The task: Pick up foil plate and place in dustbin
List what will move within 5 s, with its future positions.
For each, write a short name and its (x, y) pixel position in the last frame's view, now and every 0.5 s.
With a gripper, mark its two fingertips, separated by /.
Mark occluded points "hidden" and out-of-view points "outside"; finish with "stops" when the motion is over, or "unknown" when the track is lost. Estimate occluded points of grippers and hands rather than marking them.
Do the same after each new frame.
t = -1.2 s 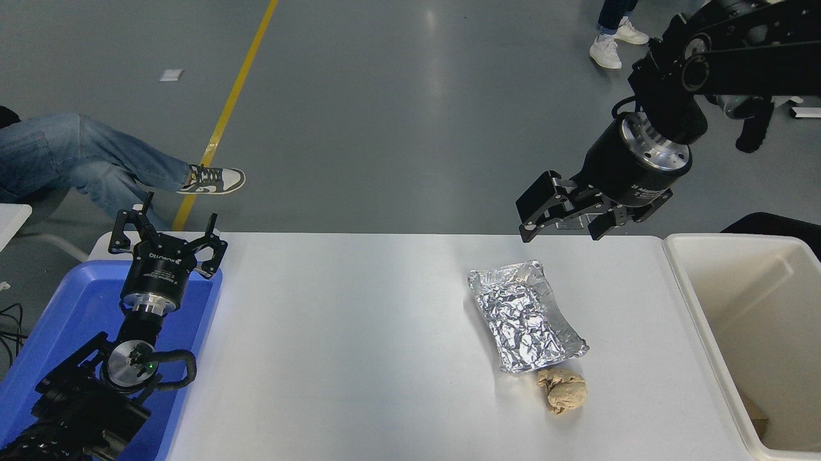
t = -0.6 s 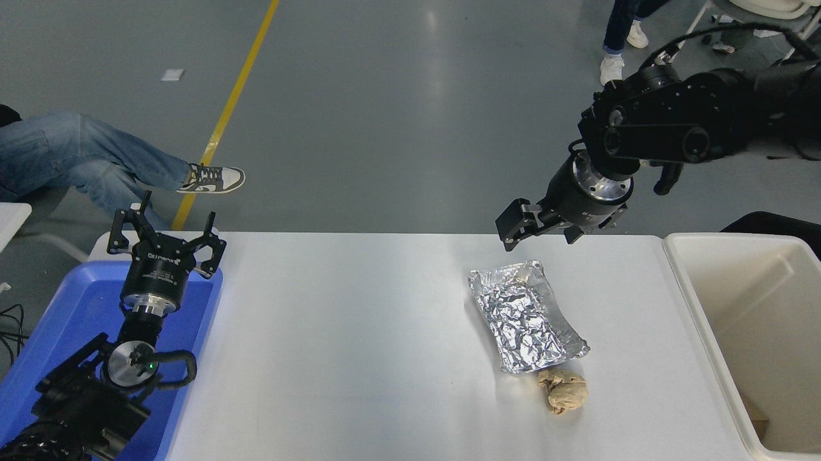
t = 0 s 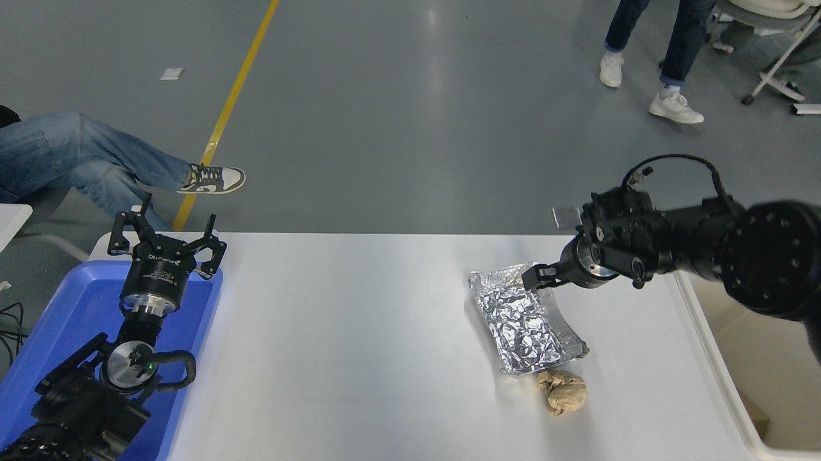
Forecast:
crinkled silver foil plate: (525, 318) (525, 318) (517, 309) (539, 249) (564, 184) (641, 162) (766, 208) (819, 292) (798, 341) hidden hidden
robot's right gripper: (539, 284)/(587, 277) (557, 315)/(561, 315) (550, 314)/(550, 314) (568, 261)/(568, 261) (612, 167)/(612, 167) (663, 142)/(663, 142) outside outside (806, 348)/outside (765, 278)/outside (641, 194)/(705, 192)

